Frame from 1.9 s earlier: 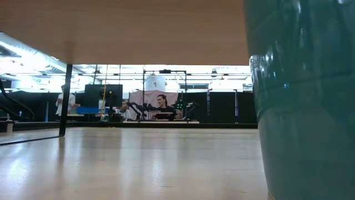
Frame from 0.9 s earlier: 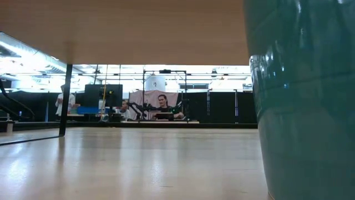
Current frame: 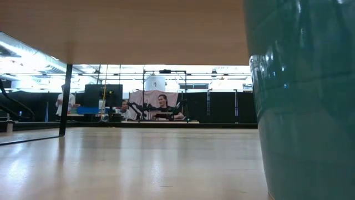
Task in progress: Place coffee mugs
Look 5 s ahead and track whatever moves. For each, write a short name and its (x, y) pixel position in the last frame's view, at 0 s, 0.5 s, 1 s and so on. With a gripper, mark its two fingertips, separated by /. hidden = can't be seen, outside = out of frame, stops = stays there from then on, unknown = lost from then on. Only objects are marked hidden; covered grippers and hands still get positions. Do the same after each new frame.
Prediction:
yellow patterned mug: hidden hidden hidden (1, 84) (13, 84) (51, 84) (96, 87) (141, 90) (162, 97) (169, 109) (177, 109)
left gripper: outside outside outside outside (7, 63)/(9, 61) (44, 67)/(46, 65) (89, 73)/(90, 71) (132, 79)/(134, 77) (151, 86)/(153, 84) (156, 99)/(158, 97) (163, 99)/(166, 96)

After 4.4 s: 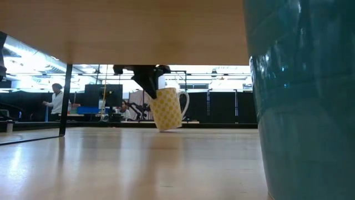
yellow patterned mug: (168, 109) (176, 108) (177, 110) (178, 112) (178, 112) (178, 112) (178, 112) (178, 112) (178, 112) (179, 111) (181, 111)
left gripper: (154, 99)/(156, 97) (162, 99)/(164, 97) (167, 97)/(172, 95) (170, 96)/(176, 94) outside outside outside outside outside outside outside
right gripper: outside outside outside outside outside outside (177, 63)/(179, 69) (174, 79)/(178, 84) (176, 91)/(180, 94) (180, 95)/(183, 97) (184, 96)/(186, 98)

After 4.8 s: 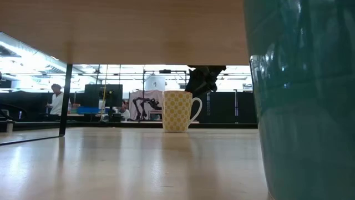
yellow patterned mug: (180, 111) (182, 110) (185, 109) (188, 94) hidden hidden hidden hidden hidden hidden hidden
right gripper: (183, 96)/(184, 98) (186, 96)/(188, 98) (190, 96)/(192, 98) (193, 81)/(194, 84) outside outside outside outside outside outside outside

